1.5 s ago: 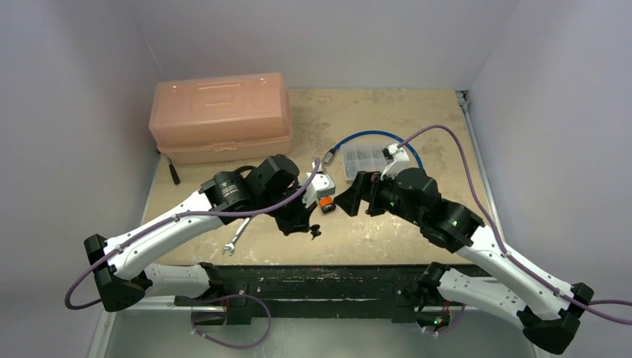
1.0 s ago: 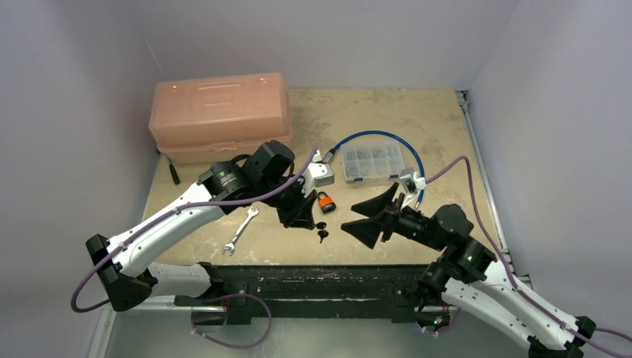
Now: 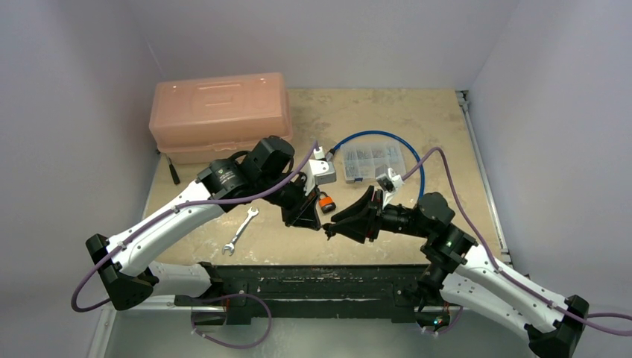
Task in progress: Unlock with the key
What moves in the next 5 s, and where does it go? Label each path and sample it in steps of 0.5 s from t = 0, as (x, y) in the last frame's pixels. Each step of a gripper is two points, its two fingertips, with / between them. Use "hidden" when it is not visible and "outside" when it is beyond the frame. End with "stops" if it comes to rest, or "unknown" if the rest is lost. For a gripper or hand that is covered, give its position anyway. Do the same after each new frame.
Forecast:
bunch of black-headed keys: (328, 230) (328, 230) (329, 230) (330, 230) (330, 230) (333, 230) (340, 223) (351, 214) (359, 214) (355, 208) (346, 206)
robot's left gripper: (320, 227)/(320, 227) (321, 226)/(321, 226) (321, 226)/(321, 226) (321, 226)/(321, 226) (322, 225)/(322, 225) (315, 203)/(322, 227) (297, 187)/(318, 207) (294, 194)/(319, 201) (305, 199)/(323, 202) (316, 191)/(331, 189) (327, 190)/(337, 184)
robot's right gripper: (330, 227)/(331, 219) (328, 227)/(330, 218) (328, 228)/(330, 220) (328, 229)/(329, 221) (328, 225)/(328, 225) (331, 225)/(331, 225) (337, 217)/(337, 217) (354, 207)/(354, 207) (361, 207)/(361, 207) (355, 201)/(355, 201) (342, 202)/(342, 202)

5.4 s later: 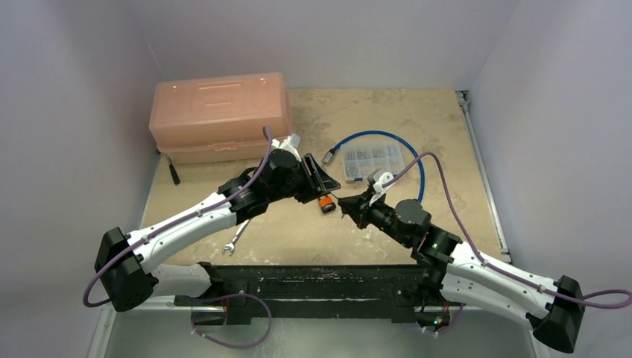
bunch of black-headed keys: (342, 206) (342, 204) (340, 201) (336, 198) (332, 195) (328, 186) stops
robot's left gripper: (330, 190)/(338, 185) (329, 193)/(339, 187) (334, 191)/(337, 188) (336, 188)/(336, 188) (329, 184)/(329, 184) (323, 169)/(323, 169) (323, 167)/(323, 167) stops
robot's right gripper: (339, 201)/(339, 201) (341, 198)/(341, 198) (339, 198)/(339, 198) (338, 199)/(339, 198) (322, 209)/(336, 197) (328, 196)/(337, 187) (334, 186)/(336, 179) (330, 182)/(329, 178) stops

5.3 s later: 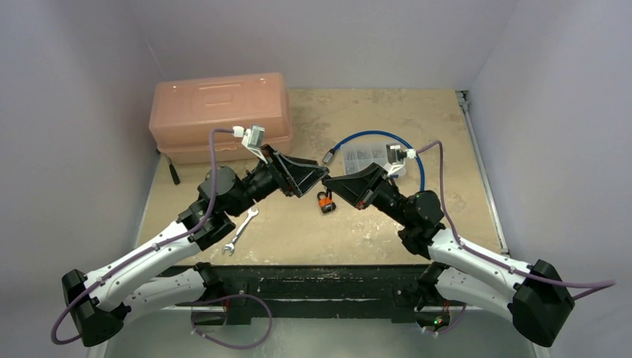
orange and black padlock: (326, 203) (326, 203) (326, 203) (326, 203) (326, 203) (326, 203) (326, 203) (326, 204) (324, 205) (319, 207) (313, 201)
bunch of black-headed keys: (327, 185) (341, 190) (357, 200) (372, 202) (374, 204) (375, 204) (377, 205) (378, 205) (378, 206) (376, 206) (371, 204)
robot's left gripper: (316, 162)/(326, 167) (289, 165)/(311, 167) (284, 182)/(311, 182) (295, 200)/(318, 200) (310, 199)/(334, 197) (311, 204)/(333, 199) (314, 204)/(334, 199) (318, 204)/(331, 201) (319, 204)/(330, 201) (314, 204)/(325, 201) (307, 197)/(317, 194)
robot's right gripper: (326, 182)/(326, 182) (340, 184)/(340, 184) (351, 192)/(351, 192) (369, 194)/(369, 194) (371, 196)/(371, 196) (372, 197)/(372, 197) (374, 197)/(374, 197) (375, 197)/(375, 197) (375, 199)/(375, 199) (373, 199)/(373, 199) (368, 198)/(368, 198)

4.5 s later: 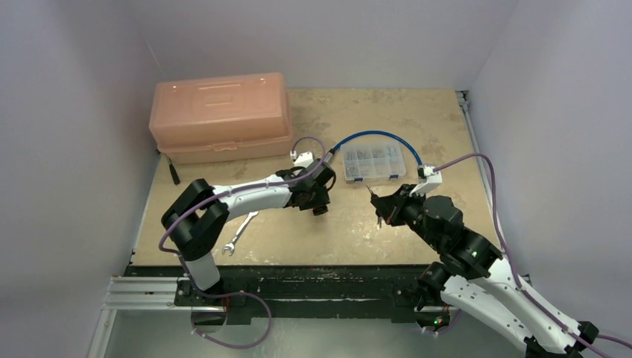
orange and black padlock: (319, 207) (313, 201) (308, 195) (308, 192) (310, 190) stops
bunch of black-headed keys: (376, 206) (371, 204) (364, 204) (354, 205) (342, 211) (335, 215) (333, 213) (332, 211) (331, 210) stops
robot's left gripper: (314, 204)/(325, 201) (307, 197)/(317, 194) (301, 193)/(311, 189) (303, 189)/(311, 181) (306, 191)/(313, 182) stops
robot's right gripper: (373, 199)/(373, 199) (368, 198)/(368, 198) (361, 197)/(361, 197) (353, 198)/(353, 198) (338, 204)/(338, 204) (329, 212)/(329, 212) (330, 209)/(330, 209) (327, 206)/(327, 206) (326, 204)/(326, 204) stops

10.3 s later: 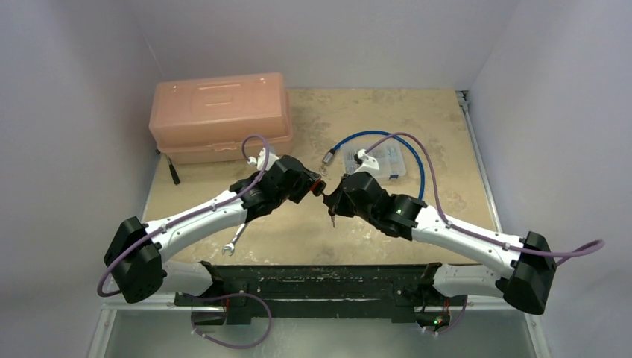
orange and black padlock: (316, 186) (315, 188) (317, 189) (315, 189) (319, 190) (322, 191) (315, 179) (319, 176) (326, 176) stops
bunch of black-headed keys: (329, 207) (329, 208) (331, 209) (332, 207) (335, 208) (341, 207) (359, 204) (357, 203) (345, 196) stops
robot's left gripper: (311, 186)/(318, 178) (309, 187)/(316, 179) (312, 189)/(319, 181) (310, 191)/(316, 182) (314, 190)/(320, 181) (315, 190)/(321, 181) (307, 180)/(312, 170) (315, 175)/(319, 165) (322, 175)/(326, 165) stops
robot's right gripper: (328, 199)/(328, 199) (326, 199)/(326, 199) (329, 202)/(329, 202) (328, 201)/(328, 201) (334, 201)/(334, 201) (338, 201)/(338, 201) (357, 199)/(357, 199) (352, 197)/(352, 197) (341, 190)/(341, 190) stops

